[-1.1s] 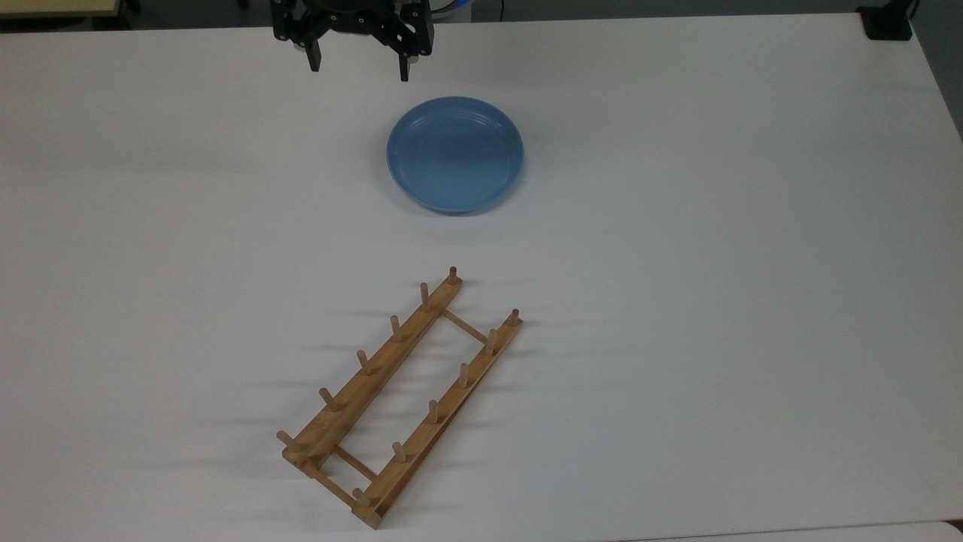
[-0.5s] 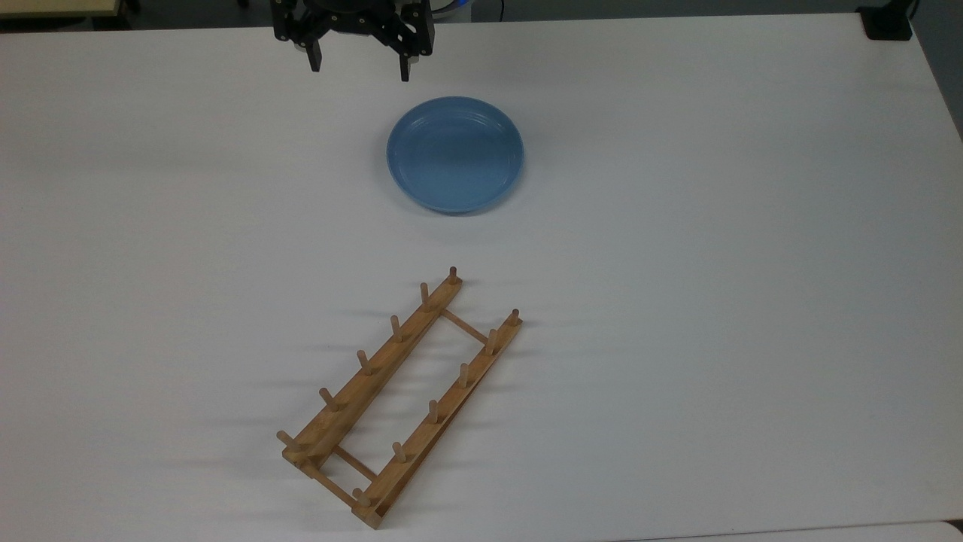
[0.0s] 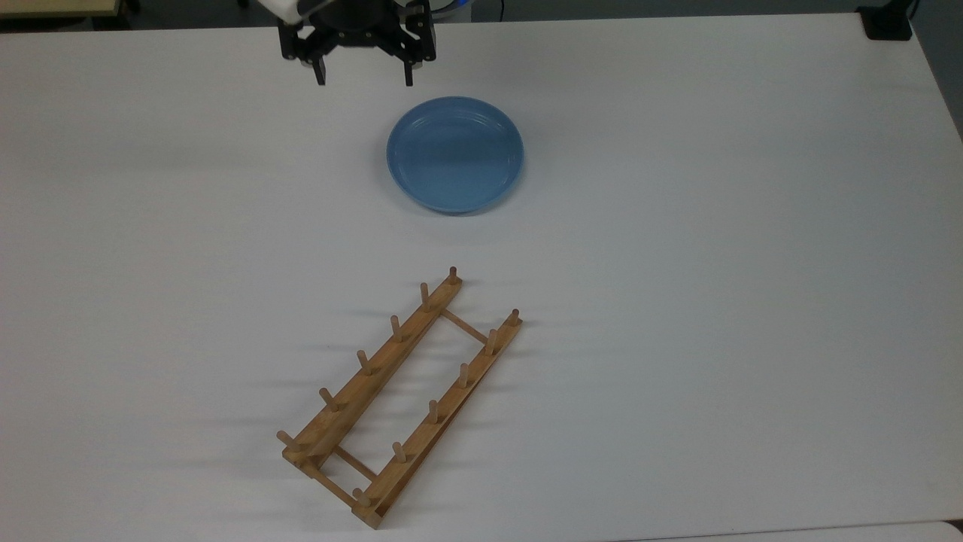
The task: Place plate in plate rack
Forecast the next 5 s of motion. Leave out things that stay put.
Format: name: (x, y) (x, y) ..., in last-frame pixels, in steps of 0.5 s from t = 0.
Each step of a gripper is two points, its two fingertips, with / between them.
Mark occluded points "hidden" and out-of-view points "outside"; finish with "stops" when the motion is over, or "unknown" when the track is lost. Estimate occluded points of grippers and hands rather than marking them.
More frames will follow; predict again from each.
blue plate: (454, 155) (454, 155) (454, 155) (459, 152) (459, 173) (471, 200) (454, 278) (399, 319) (387, 343) (388, 358) (393, 366)
gripper: (327, 80)/(406, 81) (342, 146)/(408, 126) (374, 177)/(415, 159) (399, 173)/(402, 172) (394, 184)/(397, 182) (392, 194)/(395, 194) (360, 237)/(365, 238) (290, 267)/(295, 268) (290, 297)/(295, 298) (291, 311)/(296, 312) (306, 319)/(311, 321)

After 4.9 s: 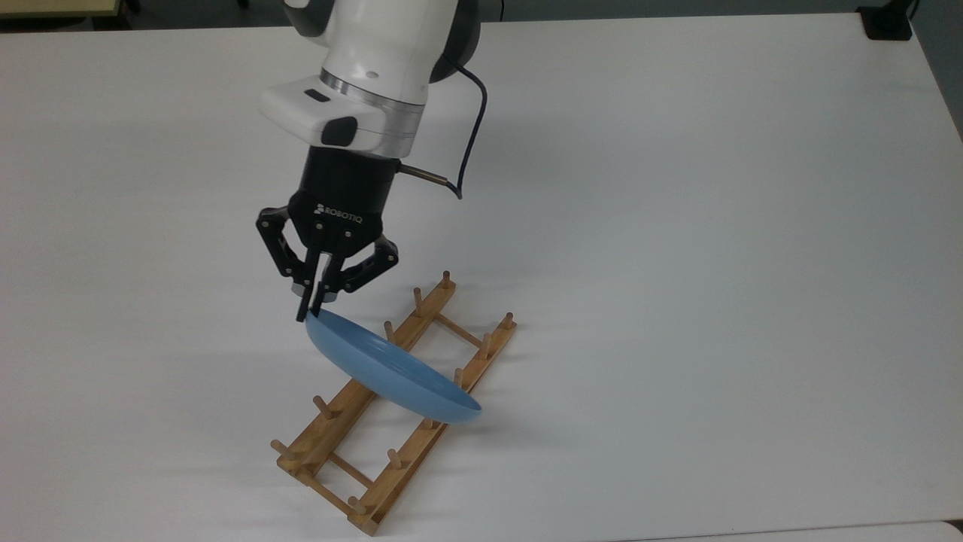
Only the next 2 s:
gripper: (302, 318)/(306, 320) (307, 318)/(341, 326) (293, 297)/(382, 320) (326, 255)/(409, 284) (364, 145)/(446, 159)

